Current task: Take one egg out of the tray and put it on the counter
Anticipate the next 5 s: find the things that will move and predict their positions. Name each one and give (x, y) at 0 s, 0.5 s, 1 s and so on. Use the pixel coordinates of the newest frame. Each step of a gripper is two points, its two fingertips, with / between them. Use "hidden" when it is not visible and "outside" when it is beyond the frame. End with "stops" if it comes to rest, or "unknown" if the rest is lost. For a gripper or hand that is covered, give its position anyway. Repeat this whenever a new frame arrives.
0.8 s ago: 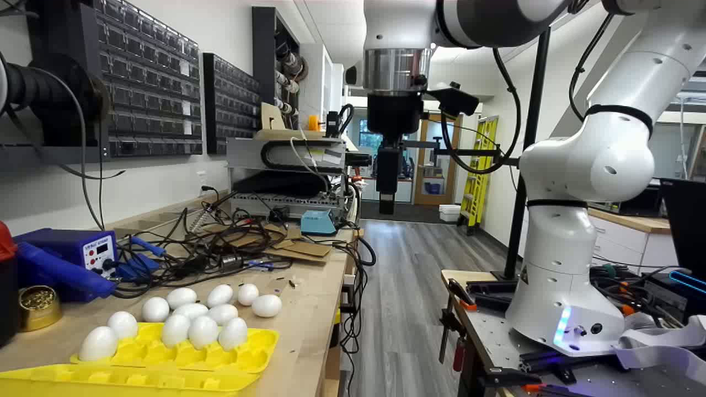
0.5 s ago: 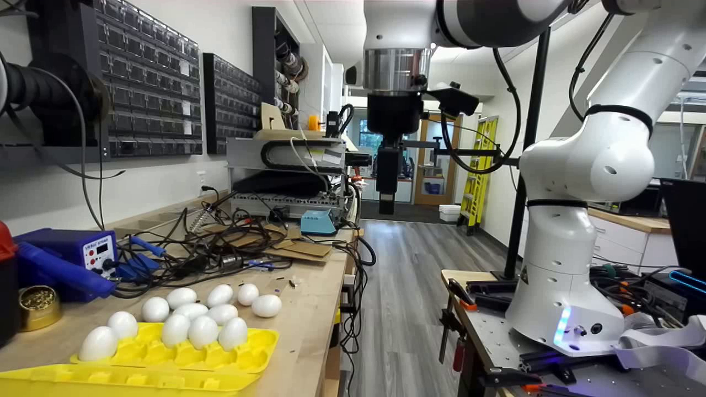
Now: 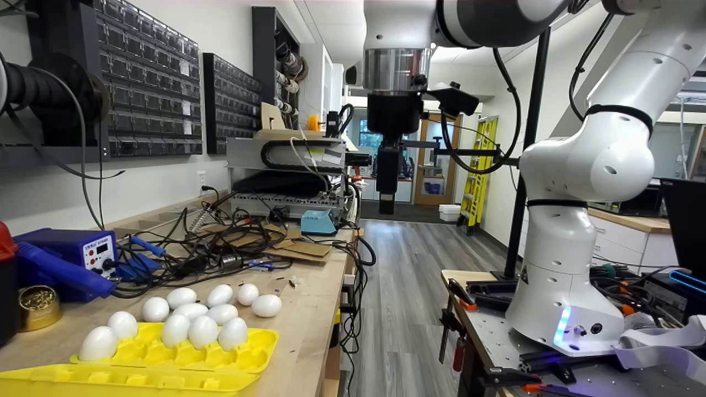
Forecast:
gripper: (389, 189)/(385, 211) (389, 189)/(385, 211) (389, 190)/(385, 212) (369, 202)/(364, 223) (331, 234)/(320, 261) (313, 252)/(298, 282) (313, 253)/(298, 283) (304, 259)/(284, 291) (274, 283)/(246, 316) (246, 299)/(213, 331) (240, 305)/(206, 338)

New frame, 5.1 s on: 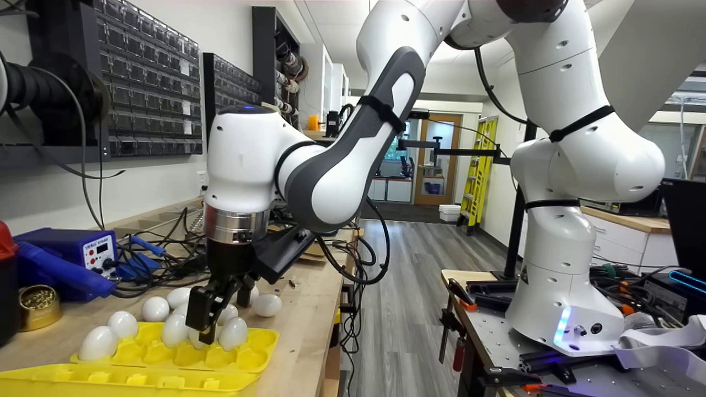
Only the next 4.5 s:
white egg: (233, 334) (233, 333) (233, 332) (233, 329) (236, 308) (247, 295) (263, 304) (272, 315) (279, 321) (301, 334)
gripper: (240, 306)/(207, 339) (245, 310)/(215, 342) (240, 324)/(223, 341) (237, 321)/(220, 338) (233, 299)/(216, 314) (251, 285)/(237, 300) (269, 291)/(256, 307) (277, 306)/(265, 325) (275, 288)/(250, 319) (269, 277)/(240, 306)

